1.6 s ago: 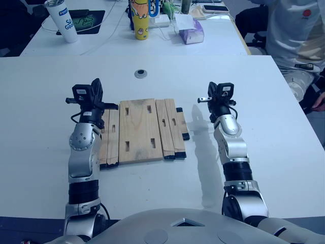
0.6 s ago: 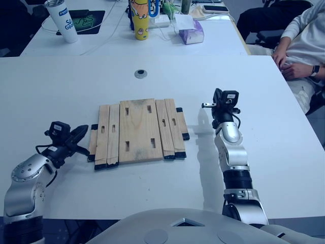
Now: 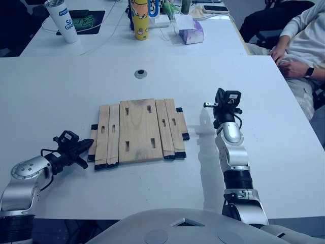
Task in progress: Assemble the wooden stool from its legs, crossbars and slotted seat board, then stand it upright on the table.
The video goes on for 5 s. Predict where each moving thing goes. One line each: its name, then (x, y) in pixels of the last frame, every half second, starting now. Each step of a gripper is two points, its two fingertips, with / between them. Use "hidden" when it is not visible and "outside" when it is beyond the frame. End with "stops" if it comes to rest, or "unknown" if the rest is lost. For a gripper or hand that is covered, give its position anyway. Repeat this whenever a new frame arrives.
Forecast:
short wooden crossbar with black ends: (93, 143) (93, 143) (93, 143) (92, 137) (89, 127) (88, 125) (90, 117) (95, 95) (100, 74) (154, 78) (164, 87)
left gripper: (92, 139)/(94, 141) (93, 149)/(94, 151) (93, 159)/(94, 162) (90, 157)/(91, 159) (85, 135)/(87, 137) (79, 125)/(84, 129) (77, 124)/(87, 132) (83, 106)/(93, 113) (89, 89)/(99, 94) (141, 93)/(149, 98) (150, 100)/(157, 106)
right gripper: (219, 88)/(221, 88) (219, 90)/(221, 89) (220, 90)/(222, 90) (219, 90)/(222, 90) (218, 90)/(220, 89) (217, 89)/(219, 89) (211, 87)/(213, 87) (199, 82)/(201, 81) (187, 76)/(188, 75) (161, 77)/(162, 75) (162, 73)/(163, 71)

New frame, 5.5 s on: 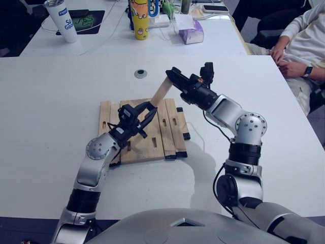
short wooden crossbar with black ends: (164, 88) (164, 87) (180, 95) (189, 102) (178, 108) (176, 108) (180, 108) (181, 110) stops
short wooden crossbar with black ends: (183, 124) (183, 124) (183, 124) (183, 124) (183, 124) hidden hidden hidden hidden hidden (197, 119)
slotted wooden leg: (166, 129) (166, 129) (166, 129) (166, 129) (166, 129) (167, 128) (172, 128) (177, 128) (179, 127) stops
slotted wooden leg: (176, 128) (176, 128) (176, 128) (176, 128) (176, 128) (177, 127) (183, 126) (187, 126) (189, 125) stops
left gripper: (150, 102)/(157, 108) (150, 101)/(158, 108) (123, 95)/(130, 99) (104, 94)/(108, 95) (99, 96)/(101, 97) (98, 95)/(100, 95) (98, 94)/(100, 95) (96, 95)/(98, 95) (93, 96)/(96, 96) (91, 97)/(93, 98) (89, 98)/(91, 99)
right gripper: (166, 73)/(168, 70) (169, 71)/(171, 69) (183, 79)/(188, 76) (195, 89)/(202, 87) (183, 95)/(189, 93) (180, 95)/(186, 92) (181, 95)/(186, 91) (180, 98)/(185, 95) (177, 87)/(181, 84) (172, 64)/(176, 62) (168, 48)/(170, 46)

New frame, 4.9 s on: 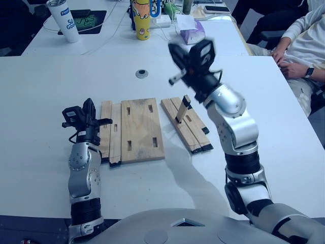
slotted wooden leg: (191, 124) (190, 124) (190, 124) (190, 124) (190, 124) (187, 118) (181, 108) (179, 106) stops
left gripper: (89, 98)/(91, 99) (90, 98)/(92, 98) (90, 102)/(92, 102) (85, 106)/(87, 106) (82, 109)/(84, 109) (83, 108)/(85, 108) (83, 107)/(85, 107) (85, 106)/(87, 106) (89, 102)/(92, 102) (91, 98)/(93, 98) (91, 97)/(93, 97)
right gripper: (169, 45)/(171, 43) (164, 73)/(166, 70) (199, 76)/(201, 74) (200, 123)/(201, 120) (199, 155)/(199, 153) (197, 146)/(198, 144) (191, 133)/(192, 131) (185, 136)/(188, 133) (182, 144)/(193, 138) (184, 137)/(195, 130) (187, 133)/(196, 124)

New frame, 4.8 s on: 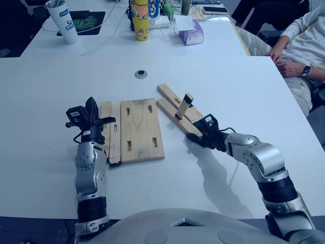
short wooden crossbar with black ends: (184, 106) (184, 106) (179, 95) (173, 85) (165, 81) (164, 85) (161, 87) (156, 86) (152, 85) (124, 80) (108, 77)
slotted wooden leg: (182, 121) (183, 120) (176, 108) (166, 97) (155, 91) (152, 93) (148, 96) (144, 96) (141, 97) (117, 96) (103, 96)
left gripper: (90, 97)/(92, 98) (91, 97)/(93, 97) (106, 93)/(107, 95) (121, 87)/(121, 92) (134, 76)/(132, 87) (132, 74)/(131, 84) (130, 74)/(128, 84) (127, 76)/(126, 86) (125, 79)/(124, 87) (99, 81)/(100, 89) (84, 83)/(86, 91)
right gripper: (186, 134)/(197, 126) (188, 133)/(196, 122) (182, 124)/(191, 114) (175, 115)/(186, 106) (169, 111)/(179, 99) (168, 113)/(176, 101) (167, 117)/(175, 103) (166, 118)/(173, 102) (166, 120)/(172, 102) (159, 143)/(161, 126) (155, 159)/(154, 142)

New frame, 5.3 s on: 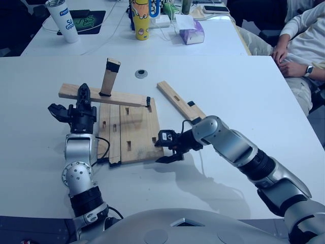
short wooden crossbar with black ends: (110, 77) (107, 76) (105, 77) (110, 76) (117, 80) (128, 89) (131, 87) (142, 91) (147, 96) (148, 101) (148, 102)
slotted wooden leg: (105, 97) (103, 96) (100, 96) (98, 91) (101, 89) (110, 94) (112, 94) (118, 91) (121, 91) stops
wooden seat board with four slots: (141, 130) (142, 126) (159, 109) stops
left gripper: (85, 83)/(87, 91) (82, 83)/(84, 91) (79, 84)/(82, 92) (80, 77)/(83, 85) (88, 72)/(91, 80) (96, 80)/(101, 76) (97, 80)/(103, 75) (104, 79)/(113, 73) (105, 77)/(122, 71) (101, 75)/(125, 68) (78, 82)/(101, 76)
right gripper: (155, 161)/(154, 145) (155, 153)/(156, 139) (165, 135)/(167, 122) (161, 132)/(165, 121) (160, 134)/(166, 120) (156, 121)/(165, 109) (156, 124)/(165, 112) (160, 121)/(170, 111) (163, 119)/(173, 109) (166, 118)/(176, 108) (170, 113)/(181, 104)

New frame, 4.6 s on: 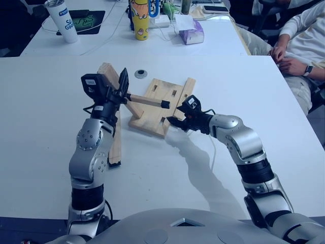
slotted wooden leg: (104, 132) (104, 132) (103, 132) (102, 131) (101, 130) (102, 128) (96, 123) (68, 39) (99, 22) (137, 29) (141, 36)
left gripper: (100, 74)/(125, 68) (72, 84)/(95, 78) (53, 95)/(73, 91) (68, 113)/(85, 113) (83, 131)/(98, 134) (94, 138)/(107, 143) (86, 133)/(99, 136) (57, 55)/(79, 57) (81, 41)/(104, 49) (114, 49)/(135, 63) (119, 54)/(139, 69)
right gripper: (167, 118)/(177, 108) (171, 112)/(182, 103) (174, 107)/(186, 100) (177, 109)/(189, 102) (180, 111)/(192, 105) (181, 111)/(193, 105) (181, 108)/(190, 103) (184, 39)/(191, 36) (171, 11)/(179, 10) (161, 0)/(169, 0) (165, 0)/(174, 0)

